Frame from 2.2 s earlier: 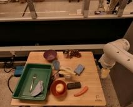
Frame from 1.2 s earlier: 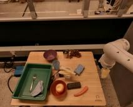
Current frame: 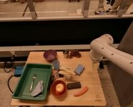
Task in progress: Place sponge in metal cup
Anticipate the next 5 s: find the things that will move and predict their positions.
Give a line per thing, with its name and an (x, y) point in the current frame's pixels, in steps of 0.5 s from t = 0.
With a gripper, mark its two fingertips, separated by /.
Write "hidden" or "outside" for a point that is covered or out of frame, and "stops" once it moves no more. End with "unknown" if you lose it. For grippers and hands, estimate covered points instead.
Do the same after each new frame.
robot's right gripper: (94, 70)/(89, 56) (91, 69)/(85, 56) (90, 69)/(83, 57) (89, 69)/(82, 57) (88, 69)/(81, 58) (87, 70)/(80, 59) (86, 72)/(79, 60) (85, 73)/(78, 62) (84, 74)/(76, 63) (82, 70)/(78, 65) (82, 63)/(81, 62)

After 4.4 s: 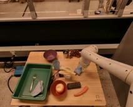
blue sponge: (79, 70) (79, 70) (79, 70) (79, 70) (79, 70) (79, 70) (79, 70) (78, 68) (78, 64) (77, 61) (76, 60)
robot's right gripper: (83, 71)/(78, 65) (82, 64)/(81, 63) (83, 65)/(79, 60) (84, 69)/(76, 60) (83, 71)/(75, 62) (82, 72)/(74, 63) (81, 72)/(76, 66) (79, 67)/(78, 66) (79, 63)/(79, 62) (78, 60)/(78, 59) (77, 58)/(76, 57)

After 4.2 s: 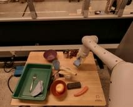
blue sponge: (78, 62) (77, 61) (76, 60) (75, 58) (74, 57) (73, 55) (72, 54) (71, 53) (70, 52) stops
robot's right gripper: (79, 61)/(78, 60) (78, 59)/(78, 59) (77, 57)/(76, 56) (76, 55)/(75, 54) (75, 54)/(74, 53) (74, 53)/(74, 53) (73, 52)/(72, 52) (72, 51)/(72, 51) (72, 51)/(71, 50) stops

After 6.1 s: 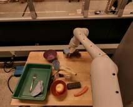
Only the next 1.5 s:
robot's right gripper: (70, 50)/(69, 50) (69, 50)/(69, 49) (68, 50)/(68, 49) (67, 53)/(66, 46)

